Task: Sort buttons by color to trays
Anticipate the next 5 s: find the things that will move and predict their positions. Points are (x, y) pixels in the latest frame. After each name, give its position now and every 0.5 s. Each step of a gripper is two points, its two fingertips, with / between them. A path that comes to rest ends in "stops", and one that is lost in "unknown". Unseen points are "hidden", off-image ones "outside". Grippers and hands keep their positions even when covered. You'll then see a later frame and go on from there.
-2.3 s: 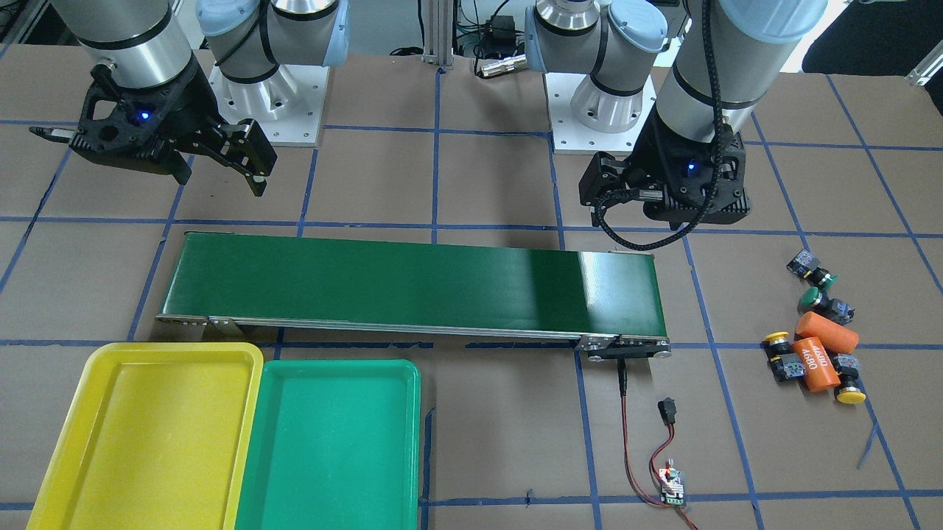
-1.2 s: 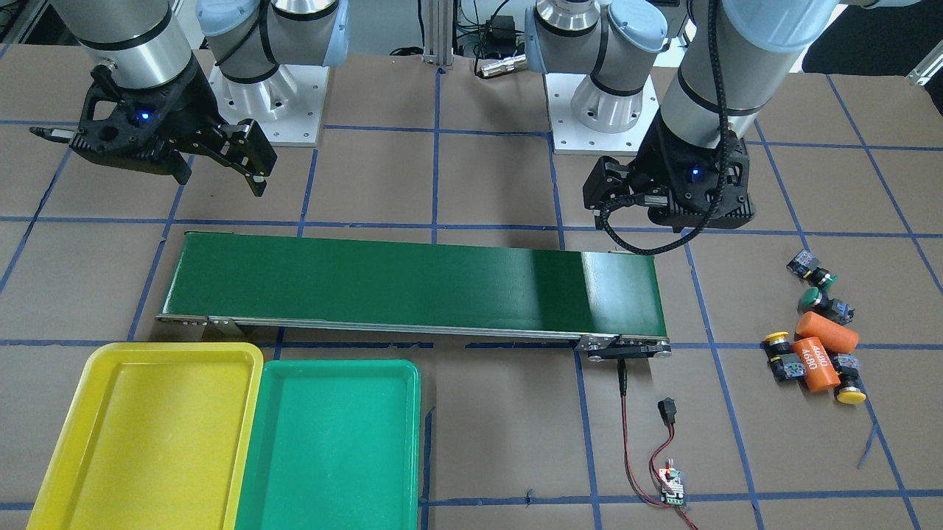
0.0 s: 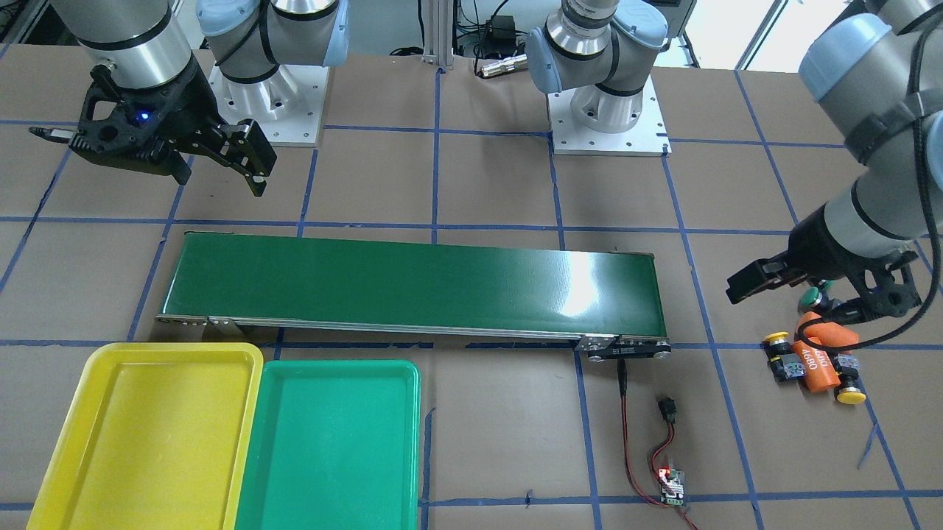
yellow push button with black body: (782, 356) (782, 356) (782, 356) (782, 356) (782, 356) (782, 356) (782, 356) (782, 355) (780, 352) (768, 345) (713, 322)
robot's left gripper: (788, 287)/(735, 302) (807, 342)/(760, 356) (800, 349)/(753, 356) (797, 351)/(752, 358) (792, 351)/(747, 358) (794, 352)/(749, 358) (798, 353)/(753, 359) (793, 352)/(748, 358) (784, 356)/(763, 359) (777, 341)/(758, 344) (709, 309)/(688, 312)

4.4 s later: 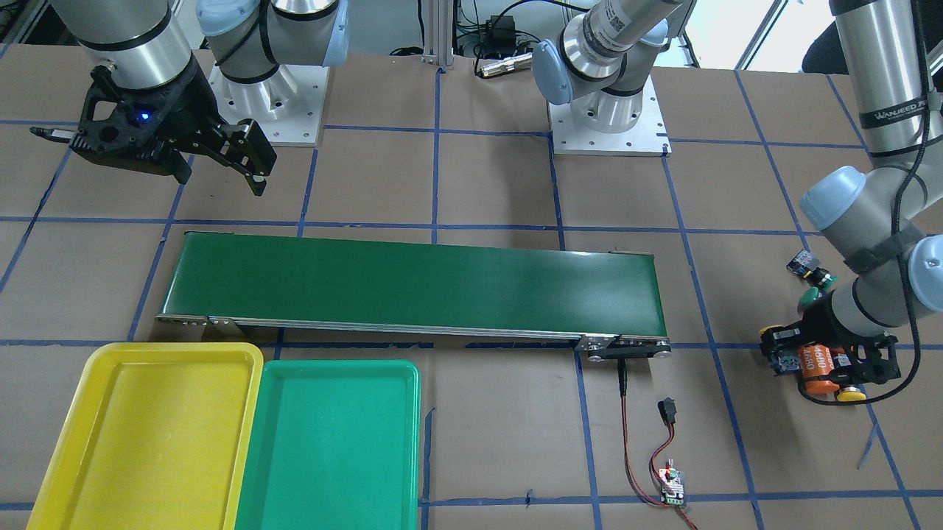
yellow push button with black body: (779, 350) (725, 327) (670, 304) (633, 293) (611, 293) (601, 295) (593, 297) (585, 298) (577, 297) (566, 297) (557, 297)
robot's left gripper: (781, 347)/(761, 350) (730, 315)/(709, 317) (657, 295)/(639, 306) (620, 273)/(610, 292) (610, 280)/(603, 300) (617, 283)/(602, 319) (695, 280)/(660, 317) (794, 326)/(743, 342) (840, 368)/(785, 355) (837, 378)/(786, 358) (832, 366)/(782, 356)

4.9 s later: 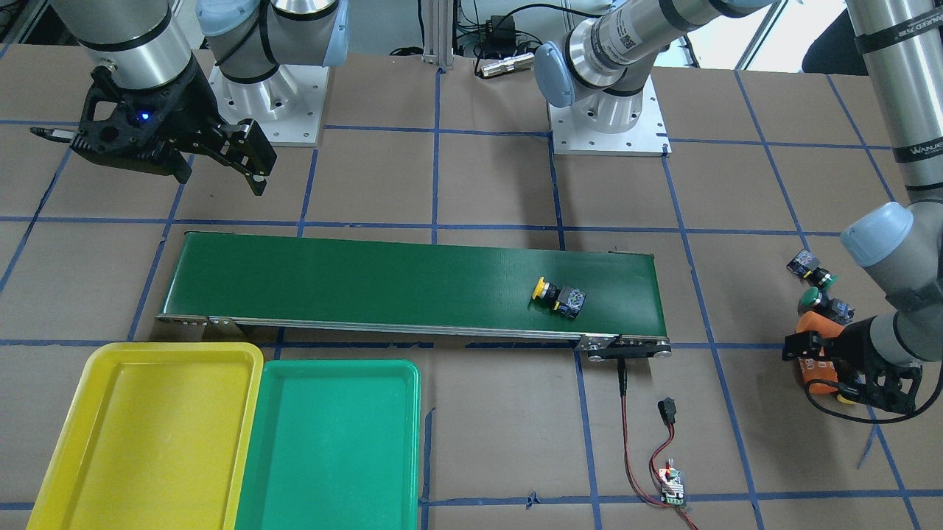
yellow push button with black body: (558, 297) (546, 296) (534, 296) (524, 295) (514, 294) (504, 294) (494, 293) (484, 293) (473, 292) (463, 292) (453, 291)
orange cylinder with white print: (816, 364) (806, 362) (773, 350) (701, 318) (637, 292) (617, 292) (598, 292) (585, 288) (573, 282) (562, 277) (553, 278)
robot's left gripper: (832, 367)/(782, 356) (818, 364)/(781, 357) (792, 351)/(765, 344) (719, 312)/(692, 296) (649, 295)/(629, 273) (611, 292)/(596, 268) (608, 299)/(593, 276) (649, 306)/(617, 267) (769, 308)/(722, 273) (801, 329)/(753, 296) (801, 347)/(752, 316)

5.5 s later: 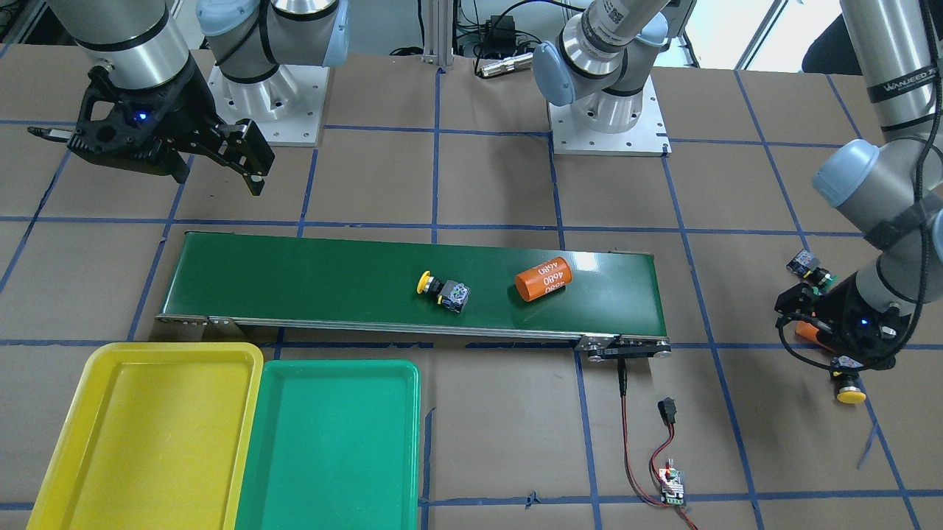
yellow push button with black body: (443, 290) (433, 290) (423, 289) (413, 289) (402, 288) (390, 288) (379, 287) (368, 286) (358, 286) (347, 286) (336, 286)
orange cylinder with white print: (542, 278) (533, 278) (522, 278) (512, 278) (502, 277) (492, 277) (481, 277) (471, 277) (461, 277) (451, 277) (441, 278)
yellow push button with black body: (847, 380) (847, 380) (847, 380) (848, 383) (833, 380) (734, 323) (652, 281) (629, 284) (607, 288) (593, 289) (582, 289)
robot's left gripper: (831, 352)/(777, 326) (877, 379)/(821, 364) (872, 372)/(823, 363) (855, 372)/(831, 368) (838, 383)/(814, 376) (731, 331)/(711, 317) (664, 290)/(650, 270) (636, 293)/(626, 274) (647, 306)/(624, 262) (756, 315)/(710, 275) (846, 325)/(788, 296)
robot's right gripper: (257, 189)/(189, 178) (257, 190)/(189, 178) (257, 190)/(188, 178) (255, 188)/(186, 177) (254, 189)/(184, 178) (267, 204)/(199, 194) (283, 219)/(220, 211) (291, 237)/(229, 248) (287, 246)/(236, 277) (273, 244)/(239, 283) (270, 242)/(249, 282)

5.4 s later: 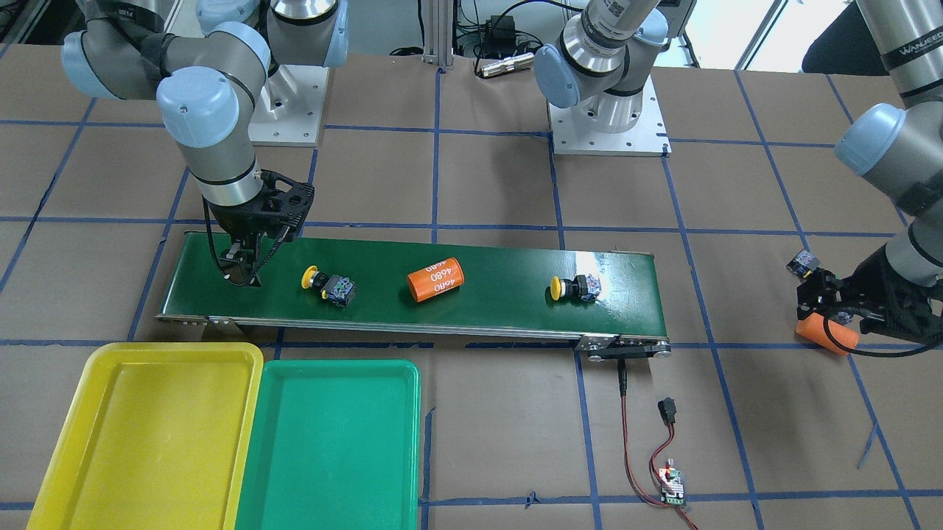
yellow push button with black body: (329, 286) (317, 285) (306, 285) (296, 284) (288, 283) (280, 283) (272, 288) (253, 299) (184, 333) (168, 349) (153, 365)
orange cylinder with white print: (435, 278) (424, 278) (413, 277) (402, 277) (391, 276) (380, 275) (368, 275) (356, 275) (344, 275) (334, 274) (323, 273)
yellow push button with black body: (575, 289) (564, 288) (554, 287) (544, 287) (532, 286) (521, 286) (510, 285) (499, 284) (487, 284) (477, 283) (467, 283)
plain orange cylinder: (827, 333) (825, 332) (823, 332) (822, 331) (823, 330) (823, 330) (819, 328) (802, 322) (731, 300) (685, 295) (638, 289)
robot's left gripper: (858, 329)/(800, 316) (881, 327)/(826, 334) (861, 336)/(819, 349) (851, 338)/(812, 351) (862, 334)/(823, 348) (841, 335)/(808, 347) (826, 333)/(803, 342) (809, 329)/(791, 340) (721, 293)/(705, 312) (636, 270)/(623, 292) (616, 279)/(605, 302)
robot's right gripper: (275, 239)/(256, 281) (278, 238)/(259, 282) (280, 239)/(260, 283) (279, 242)/(259, 286) (280, 245)/(261, 289) (280, 251)/(264, 288) (274, 267)/(267, 284) (248, 288)/(240, 305) (162, 327)/(156, 346) (131, 344)/(125, 365) (135, 327)/(122, 374)

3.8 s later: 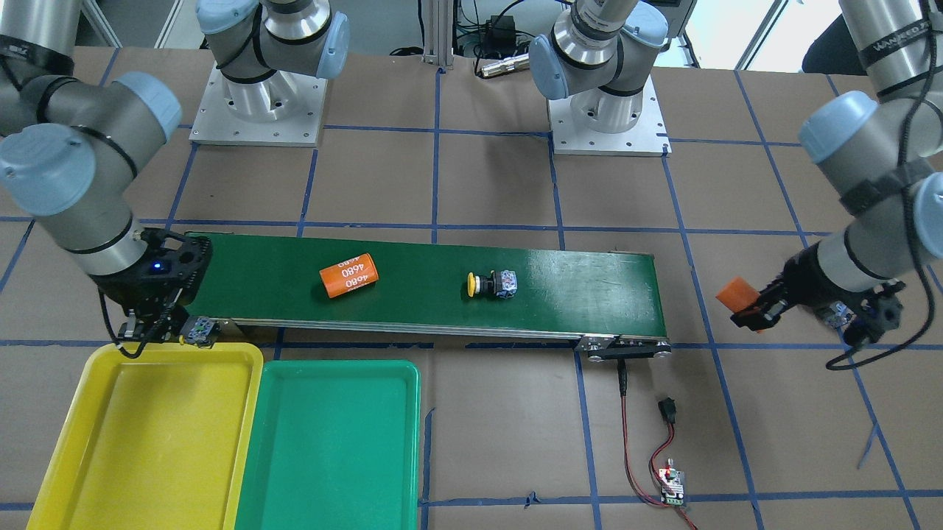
yellow push button with black body: (189, 328) (173, 344) (157, 360) (142, 377) stops
orange cylinder with white print: (348, 275) (337, 274) (326, 273) (316, 272) (305, 273) (294, 273) (283, 274) (270, 274) (257, 274) (244, 274) (233, 273)
yellow push button with black body: (491, 284) (480, 284) (470, 283) (460, 283) (449, 282) (437, 282) (426, 281) (416, 280) (404, 279) (393, 279) (383, 278)
plain orange cylinder: (746, 302) (699, 296) (653, 291) (607, 286) (593, 288) (581, 290) (569, 292) (558, 292) (548, 291) (537, 290) (527, 289)
green push button with black body: (827, 306) (827, 306) (827, 306) (827, 306) (827, 306) (827, 306) (827, 306) (827, 306) (827, 306) (827, 306) (804, 306)
robot's left gripper: (756, 306)/(740, 323) (653, 272)/(640, 294) (620, 275)/(609, 297) (611, 280)/(601, 303) (632, 268)/(611, 308) (723, 279)/(695, 312) (813, 295)/(782, 321) (873, 301)/(844, 323) (863, 303)/(838, 325) (845, 307)/(822, 326) (833, 314)/(824, 322)
robot's right gripper: (187, 317)/(180, 335) (132, 343)/(127, 362) (132, 338)/(124, 371) (144, 299)/(131, 352) (197, 259)/(190, 309) (258, 241)/(248, 289) (271, 242)/(262, 289) (277, 247)/(268, 292) stops

